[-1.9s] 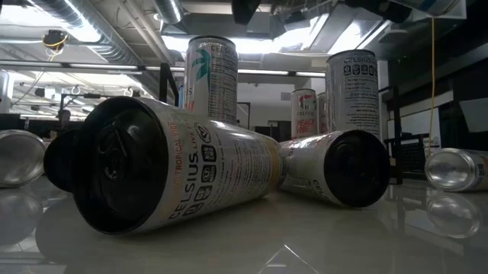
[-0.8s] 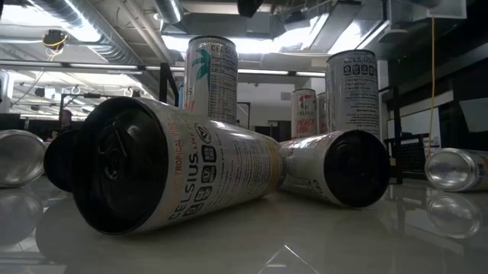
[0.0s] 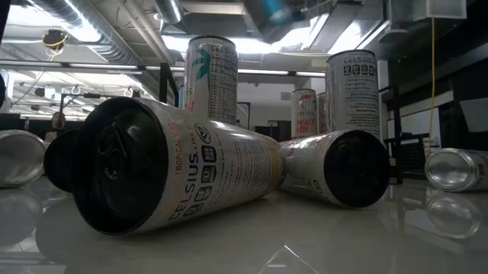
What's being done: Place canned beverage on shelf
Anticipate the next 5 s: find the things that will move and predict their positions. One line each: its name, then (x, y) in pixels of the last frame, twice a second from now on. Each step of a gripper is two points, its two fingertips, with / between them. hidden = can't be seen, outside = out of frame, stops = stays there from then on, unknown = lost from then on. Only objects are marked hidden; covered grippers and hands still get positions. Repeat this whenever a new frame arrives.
blue and pink can: (268, 4) (191, 57) (189, 82) (188, 107) (188, 118) stops
robot's left gripper: outside (200, 60)/(199, 47) (188, 85)/(187, 77) (190, 88)/(189, 80) (190, 90)/(189, 84) (192, 87)/(191, 80) (204, 67)/(205, 56) (217, 42)/(219, 26) (217, 26)/(215, 3) outside outside

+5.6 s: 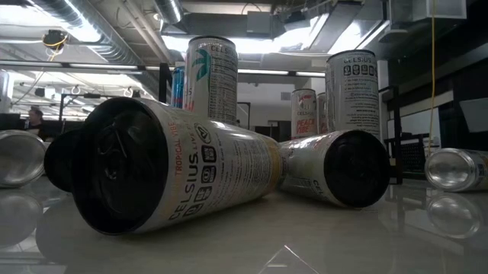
white Celsius Peach Vibe can: (210, 111) (210, 111) (210, 111) (210, 111) (210, 111) (210, 111) (210, 111) (210, 111) (211, 111) (212, 111) (228, 70)
white Celsius Tropical Vibe can: (177, 165) (177, 165) (177, 165) (177, 165) (177, 165) (177, 165) (177, 165) (177, 165) (177, 165) (177, 165) (188, 167)
robot's right gripper: outside outside/(283, 14) outside/(283, 16) outside outside outside/(220, 37) (179, 28)/(222, 66) (177, 50)/(222, 86) (187, 66)/(225, 93) (191, 68)/(222, 89) (214, 21)/(236, 47)

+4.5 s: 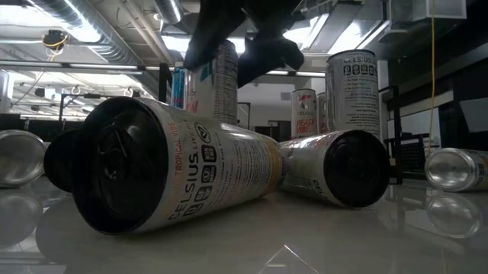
white Celsius Peach Vibe can: (212, 111) (228, 70) (254, 37) (266, 43) (269, 74) (272, 106) (273, 114) (273, 116) (274, 115) (271, 120) (271, 122)
white Celsius Tropical Vibe can: (177, 165) (188, 167) stops
robot's right gripper: (191, 68)/(222, 89) (214, 21)/(236, 47) outside/(265, 10) (268, 5)/(262, 25) (272, 47)/(263, 61) (273, 73)/(262, 84) (275, 82)/(264, 92) (275, 83)/(264, 93) (276, 85)/(264, 96) (277, 98)/(268, 102) (276, 86)/(269, 92)

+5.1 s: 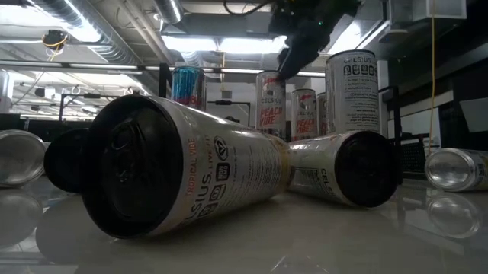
white Celsius Peach Vibe can: (271, 122) (271, 122) (271, 122) (271, 122) (271, 122) (297, 116) (315, 111) (325, 107) (320, 121) (317, 125) (317, 126)
robot's right gripper: (277, 80)/(270, 87) (268, 70)/(263, 77) (267, 68)/(263, 79) (266, 80)/(261, 90) (265, 84)/(262, 90) (292, 76)/(288, 81) (309, 75)/(304, 81) (316, 71)/(313, 76) (311, 88)/(309, 91) (308, 93)/(306, 96) (308, 95)/(306, 96)

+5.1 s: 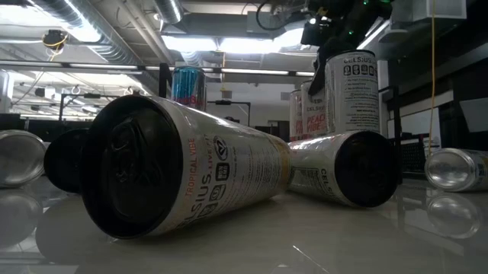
robot's right gripper: (308, 95)/(307, 96) (309, 96)/(307, 98) (309, 93)/(307, 96) (317, 67)/(313, 74) (325, 36)/(316, 58) outside/(316, 33) outside/(345, 10) (445, 13)/(395, 48) outside/(436, 110) outside/(455, 144) outside/(462, 142)

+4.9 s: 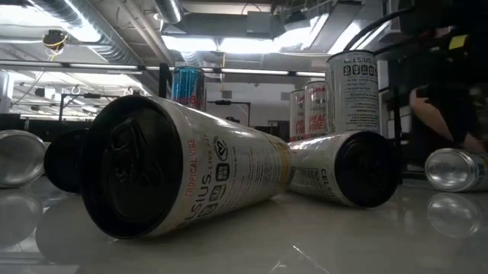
white Celsius Tropical Vibe can: (185, 166) (185, 166) (185, 166) (185, 166) (185, 166) (185, 166) (185, 166) (185, 166) (185, 166) (185, 166) (175, 165)
silver and white can: (463, 170) (463, 170) (463, 170) (463, 170) (463, 170) (463, 170) (467, 170) (480, 170) (466, 170) (456, 170) (450, 170)
robot's right gripper: outside/(459, 144) (472, 137)/(486, 139) (439, 129)/(474, 140) (429, 135)/outside (448, 138)/outside (449, 150)/outside (446, 174)/outside (457, 184)/outside (480, 187)/(484, 170) (465, 189)/(471, 174) (438, 188)/(447, 178)

